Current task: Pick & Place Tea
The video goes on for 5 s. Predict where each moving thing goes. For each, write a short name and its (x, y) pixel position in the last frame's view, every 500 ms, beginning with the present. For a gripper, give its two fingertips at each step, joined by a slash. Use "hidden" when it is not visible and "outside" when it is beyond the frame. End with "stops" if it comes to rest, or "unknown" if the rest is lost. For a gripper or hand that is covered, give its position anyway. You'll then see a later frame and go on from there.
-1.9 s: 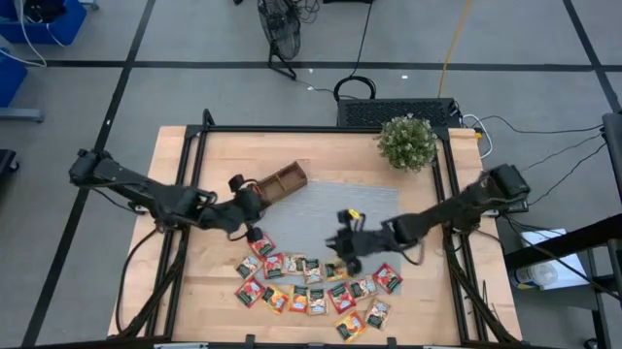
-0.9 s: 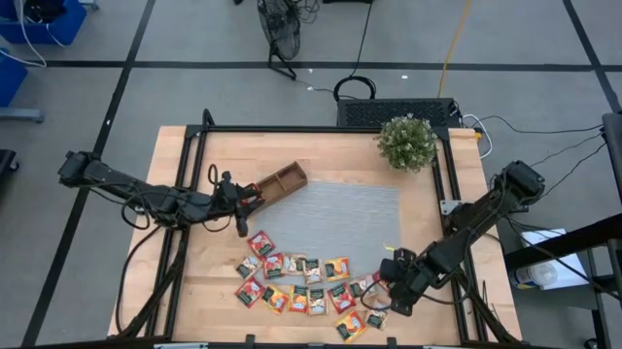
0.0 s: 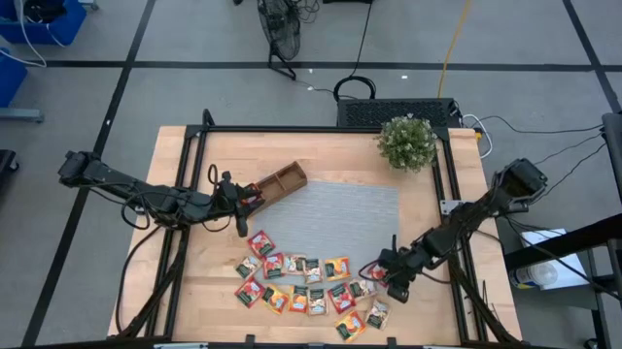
red tea packet: (384, 274) (381, 273) (381, 273) (382, 273) (384, 273) (375, 267) (373, 267) (374, 266) (373, 266) stops
robot's right gripper: (389, 291)/(390, 286) (369, 261)/(370, 257) (378, 289)/(378, 286) (392, 278)/(392, 278) (391, 281)/(391, 281) (378, 262)/(378, 262) (361, 269)/(361, 269) (386, 275)/(386, 275) (374, 257)/(374, 257) (381, 278)/(381, 278) (377, 265)/(377, 265)

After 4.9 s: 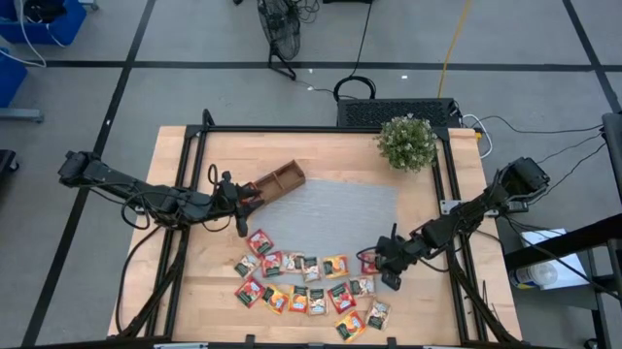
red tea packet: (341, 298) (341, 298) (341, 298) (341, 298) (341, 298) (341, 298) (341, 298) (341, 298) (341, 298) (340, 298) (330, 281)
robot's right gripper: (379, 269)/(379, 269) (375, 259)/(375, 259) (379, 268)/(379, 268) (367, 261)/(367, 261) (357, 251)/(357, 251) (352, 278)/(348, 265) (352, 299)/(344, 284) (349, 316)/(341, 301) (345, 312)/(339, 299) (345, 310)/(339, 298) (343, 306)/(342, 303)

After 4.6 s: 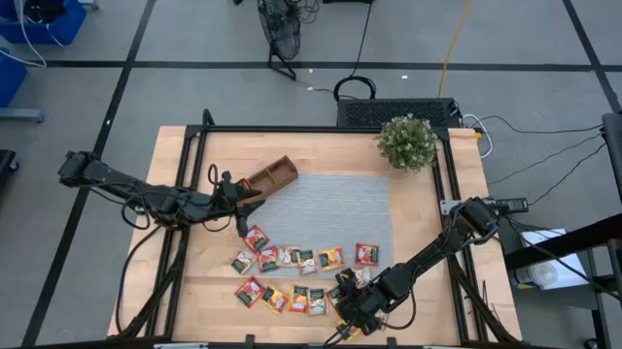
red tea packet: (340, 298) (327, 277) (314, 256) (302, 235) (288, 211) (282, 200) stops
robot's left gripper: (264, 192)/(267, 200) (264, 192)/(267, 200) (264, 192)/(267, 200) (264, 192)/(267, 200) (265, 191)/(267, 199) (266, 187)/(270, 194) (277, 190)/(281, 201) (278, 189)/(282, 197) (277, 192)/(280, 200) stops
robot's right gripper: (345, 309)/(340, 299) (343, 306)/(342, 305) (335, 293)/(335, 292) (299, 235)/(299, 235) (284, 215)/(284, 214) (281, 207)/(281, 207) stops

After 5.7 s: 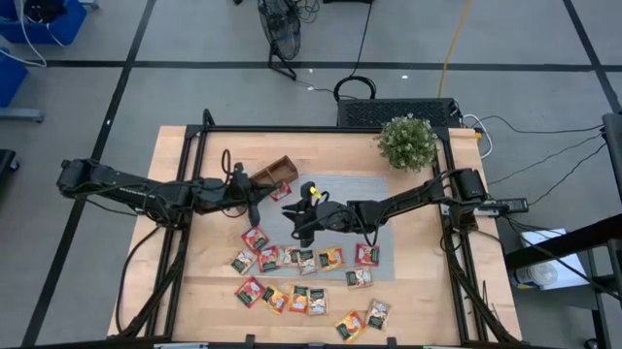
red tea packet: (279, 190) (259, 186) (242, 190) stops
robot's left gripper: (276, 187)/(276, 187) (261, 181)/(261, 182) (246, 181)/(246, 181) (238, 187)/(238, 187) (238, 185)/(238, 186) (244, 188)/(244, 188) (243, 188)/(244, 189) (241, 185)/(246, 192) (243, 176)/(249, 183) (253, 176)/(259, 183) (253, 186)/(258, 196)
robot's right gripper: (281, 211)/(281, 208) (288, 220)/(288, 210) (289, 219)/(289, 209) (293, 219)/(292, 209) (293, 217)/(292, 207) (293, 217)/(292, 207) (293, 217)/(292, 207) (293, 217)/(292, 207) (293, 217)/(292, 207) (294, 215)/(294, 206) (315, 244)/(312, 235)

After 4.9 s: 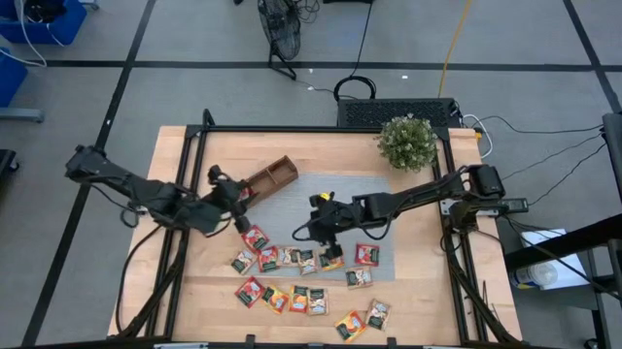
red tea packet: (366, 254) (366, 254) (366, 254) (366, 253) (361, 248) (355, 240) hidden hidden hidden hidden hidden
robot's left gripper: (255, 183)/(260, 192) (256, 196)/(259, 207) stops
robot's right gripper: (306, 239)/(303, 230) (359, 247)/(359, 238) (369, 274)/(370, 267) (373, 267)/(375, 261) (365, 246)/(367, 241) (352, 236)/(353, 231) (344, 239)/(344, 238) (349, 251)/(350, 243) (348, 248)/(350, 234) (353, 246)/(356, 234) (356, 245)/(356, 245)

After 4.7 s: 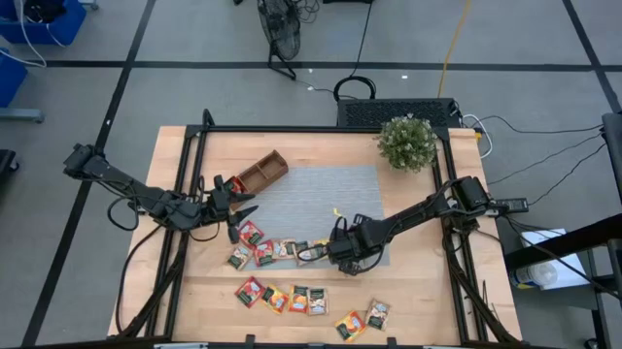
red tea packet: hidden hidden hidden (296, 210) (295, 207) (294, 204) (289, 198) (282, 188) (253, 186) (243, 186) (236, 190)
robot's left gripper: (257, 196)/(260, 206) (257, 196)/(260, 206) (263, 191)/(267, 198) (283, 195)/(286, 201) (285, 193)/(290, 205) (287, 192)/(291, 201) (293, 197)/(293, 199) (279, 185)/(279, 185) (249, 183)/(249, 183) (244, 184)/(244, 184) (234, 185)/(234, 185)
robot's right gripper: (355, 247)/(357, 240) (351, 243)/(351, 242) (309, 217)/(309, 217) (296, 212)/(296, 212) (295, 206)/(295, 206) (294, 207)/(294, 207) (293, 207)/(293, 207) (296, 211)/(296, 209) (305, 213)/(305, 210) (318, 211)/(319, 207) (321, 212)/(322, 208)

